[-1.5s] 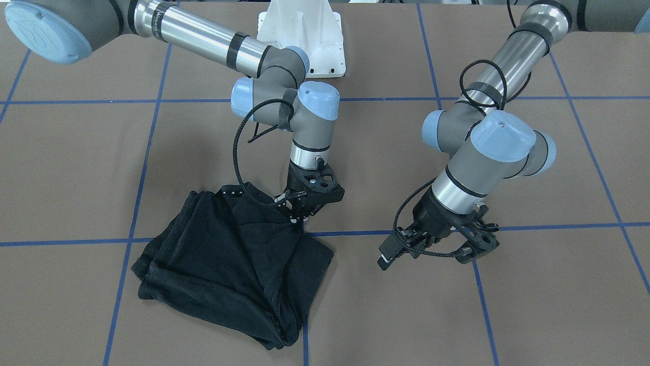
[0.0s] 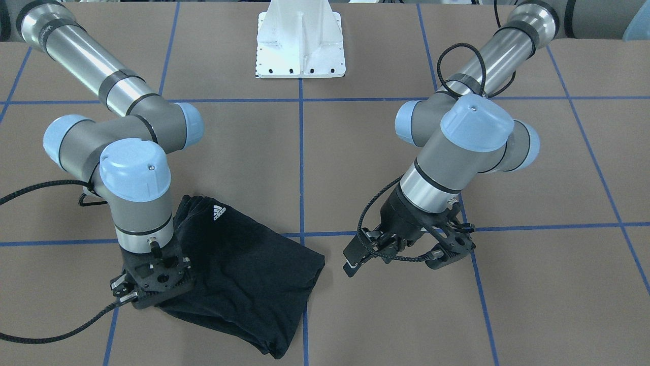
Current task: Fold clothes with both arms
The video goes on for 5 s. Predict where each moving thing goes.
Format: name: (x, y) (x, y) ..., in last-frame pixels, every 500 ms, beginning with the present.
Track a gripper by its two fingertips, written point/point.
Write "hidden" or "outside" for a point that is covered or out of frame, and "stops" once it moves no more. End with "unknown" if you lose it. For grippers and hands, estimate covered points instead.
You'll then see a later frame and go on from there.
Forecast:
robot's left gripper: (383, 261)/(349, 272) (382, 262)/(348, 273) (385, 264)/(350, 275) (425, 258)/(389, 263) (531, 234)/(490, 229) (613, 219)/(567, 212) (632, 210)/(583, 203) (641, 206)/(592, 201) outside/(616, 185) outside outside
robot's right gripper: (161, 298)/(160, 298) (154, 316)/(152, 317) (163, 313)/(131, 326) (118, 296)/(64, 316) (34, 266)/outside outside outside outside outside outside outside

